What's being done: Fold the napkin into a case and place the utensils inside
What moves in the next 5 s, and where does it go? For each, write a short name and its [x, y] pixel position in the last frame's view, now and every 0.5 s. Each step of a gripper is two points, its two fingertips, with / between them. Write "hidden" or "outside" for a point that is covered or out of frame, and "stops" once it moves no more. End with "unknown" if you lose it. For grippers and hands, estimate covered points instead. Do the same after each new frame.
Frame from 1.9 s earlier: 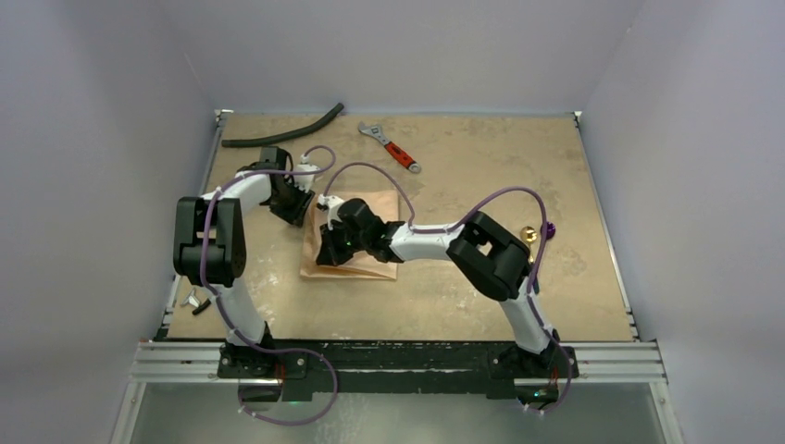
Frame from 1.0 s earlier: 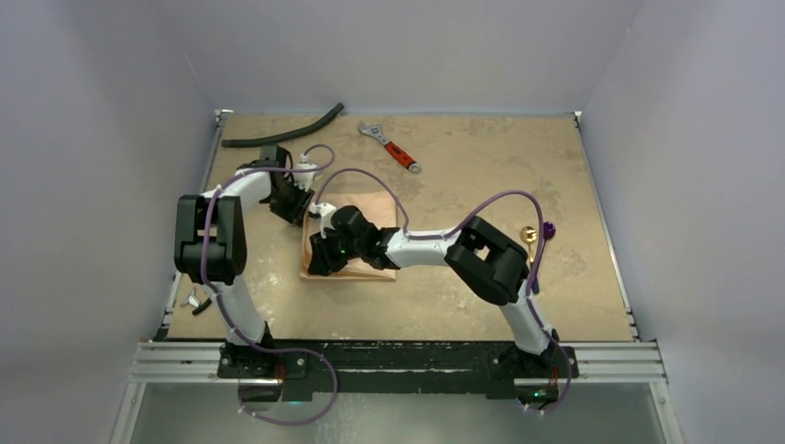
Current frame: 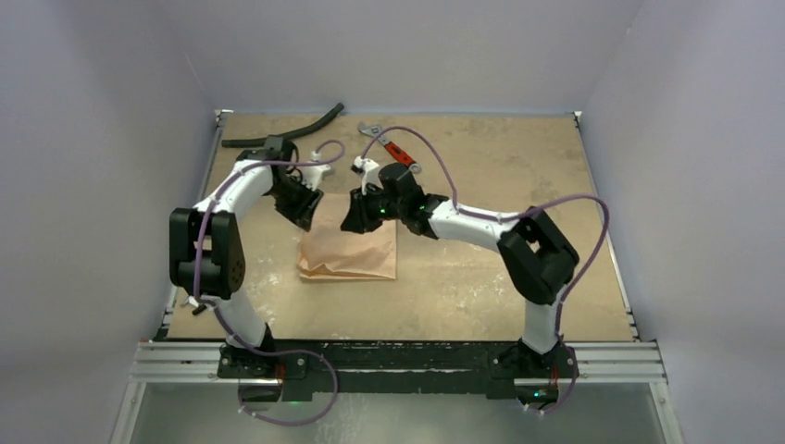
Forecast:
robot's left gripper: [302, 223]/[310, 229] [306, 265]/[310, 270] [304, 246]/[310, 254] [300, 269]/[305, 275] [297, 264]/[302, 271] [296, 251]/[300, 257] [307, 199]/[317, 209] [331, 200]/[338, 203] [338, 191]/[346, 196] [345, 182]/[353, 186] [349, 183]/[352, 184]
robot's right gripper: [341, 228]/[345, 226] [353, 243]/[356, 242] [360, 238]/[364, 236] [362, 280]/[365, 279] [360, 213]/[363, 212] [384, 220]/[385, 221] [388, 215]/[391, 216] [377, 222]/[378, 222] [378, 231]/[379, 231] stops

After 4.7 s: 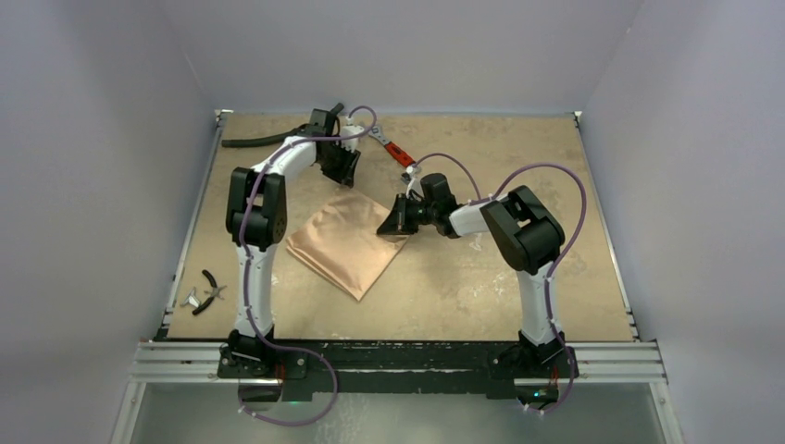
robot's left gripper: [347, 182]/[353, 185] [349, 184]/[353, 186] [346, 188]/[352, 191] [348, 186]/[354, 190] [342, 192]/[349, 196] [347, 197]/[348, 198] [350, 196]/[350, 197] [356, 222]/[357, 222] [360, 238]/[361, 239] [354, 260]/[354, 261] [355, 266]/[355, 267]
robot's right gripper: [377, 232]/[378, 232] [377, 233]/[377, 233] [377, 233]/[378, 233] [378, 233]/[378, 233] [378, 233]/[378, 233] [378, 233]/[378, 233] [378, 233]/[378, 233] [381, 228]/[384, 228] [402, 230]/[405, 231] [411, 227]/[413, 228] [413, 219]/[414, 219]

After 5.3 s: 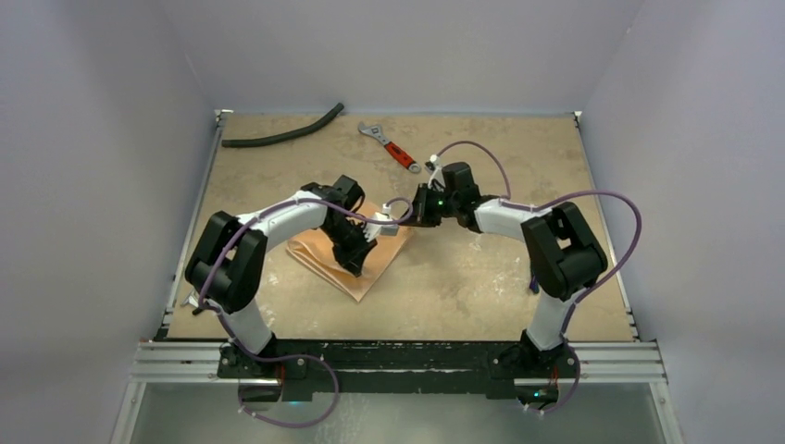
robot's left gripper: [360, 274]/[360, 275] [354, 274]/[357, 284] [345, 252]/[348, 258] [315, 251]/[317, 254] [310, 248]/[313, 252] [308, 241]/[311, 244] [295, 247]/[296, 249] [294, 254]/[295, 255] [294, 229]/[300, 234] [299, 247]/[302, 250] [307, 259]/[309, 262]
robot's right gripper: [399, 222]/[400, 222] [394, 232]/[395, 232] [379, 241]/[379, 241] [386, 246]/[386, 246] [395, 243]/[395, 243] [391, 229]/[391, 229] [398, 236]/[398, 236] [399, 234]/[399, 234] [400, 230]/[400, 230] [406, 216]/[406, 216] [409, 206]/[409, 206]

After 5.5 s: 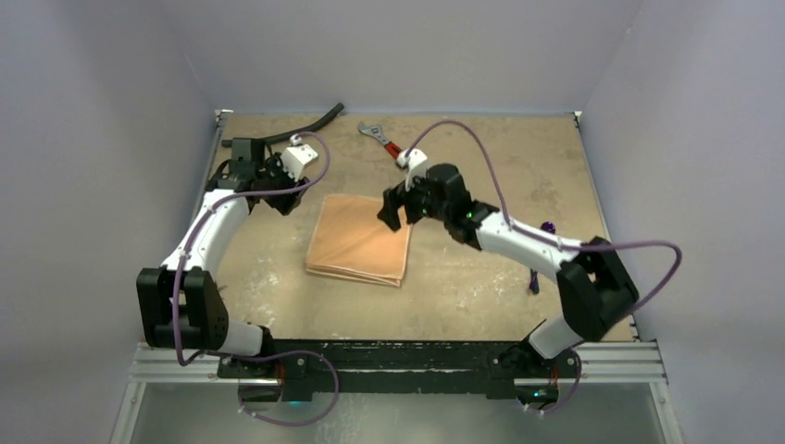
robot's left gripper: [285, 189]/[299, 203] [303, 192]/[311, 210] [304, 204]/[307, 227] [315, 258]/[308, 280] [316, 265]/[308, 282] [315, 264]/[309, 277] [315, 264]/[311, 272] [314, 265]/[313, 267] [314, 264]/[314, 265] stops
robot's right gripper: [381, 213]/[403, 197] [390, 232]/[413, 203] [394, 216]/[419, 187] [391, 277]/[399, 241] [392, 298]/[394, 263] [388, 294]/[390, 262] [387, 290]/[389, 259] [386, 283]/[389, 258] [386, 282]/[390, 260] [386, 280]/[388, 270] [388, 280]/[388, 280]

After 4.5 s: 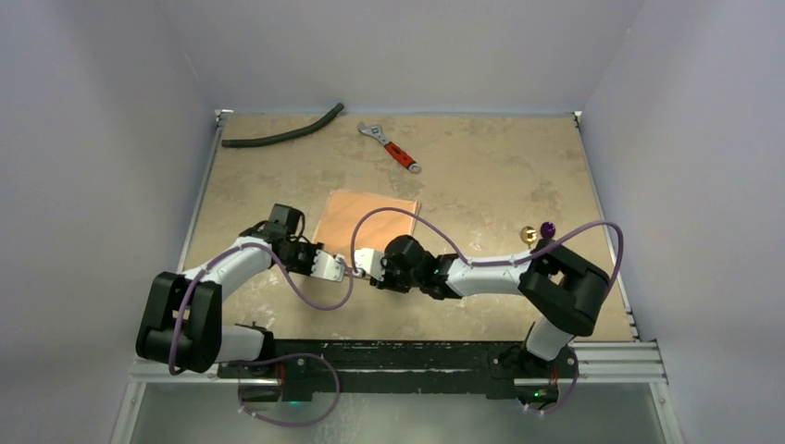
peach cloth napkin: [364, 235] [369, 235] [374, 235] [359, 259] [344, 280] [355, 271] [364, 230] [357, 267] [364, 266] [369, 243] [370, 228]
robot's left gripper: [314, 263]/[314, 264] [316, 258]/[316, 260] [316, 248]/[316, 250] [305, 232]/[305, 234] [298, 237]/[298, 239] [324, 220]/[324, 222] [331, 181]/[331, 182] [305, 205]/[305, 206] [330, 230]/[331, 231] [340, 185]/[346, 190] [335, 163]/[351, 176]
robot's right gripper: [386, 280]/[388, 272] [388, 281]/[388, 281] [388, 275]/[388, 275] [382, 278]/[382, 278] [384, 285]/[384, 285] [397, 238]/[397, 238] [397, 207]/[397, 207] [389, 252]/[389, 252] [394, 225]/[394, 225] [406, 198]/[407, 197] [404, 180]/[428, 171]

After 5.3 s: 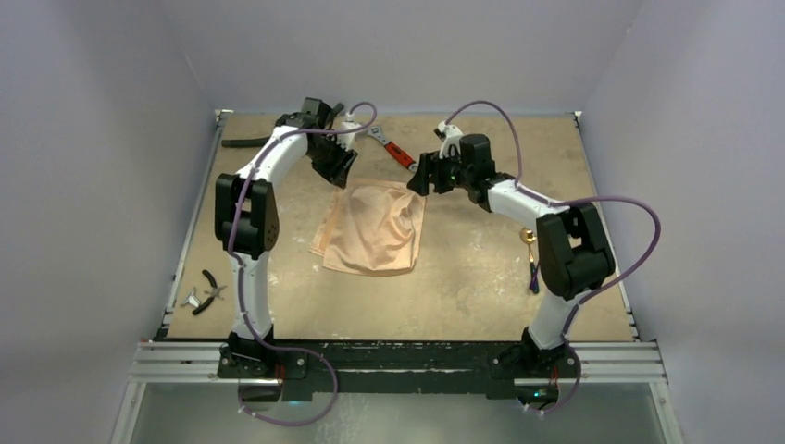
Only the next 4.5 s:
peach cloth napkin: [370, 228] [370, 227] [371, 226] [372, 226] [370, 227] [364, 234] [363, 239] [369, 241] [377, 244] [378, 244]
robot's left gripper: [337, 179]/[345, 186] [342, 186]/[345, 188] [344, 175]/[348, 179] [375, 163]/[382, 170] [396, 178]/[400, 183] [391, 194]/[393, 197] [390, 200]/[391, 202] [390, 200]/[391, 202] [372, 156]/[386, 173] [340, 204]/[348, 213]
robot's right gripper: [408, 185]/[427, 180] [407, 197]/[415, 196] [411, 188]/[411, 188] [414, 194]/[414, 194] [412, 197]/[412, 197] [413, 213]/[413, 213] [409, 203]/[409, 203] [416, 205]/[416, 205] [419, 201]/[423, 201] [420, 199]/[428, 199]

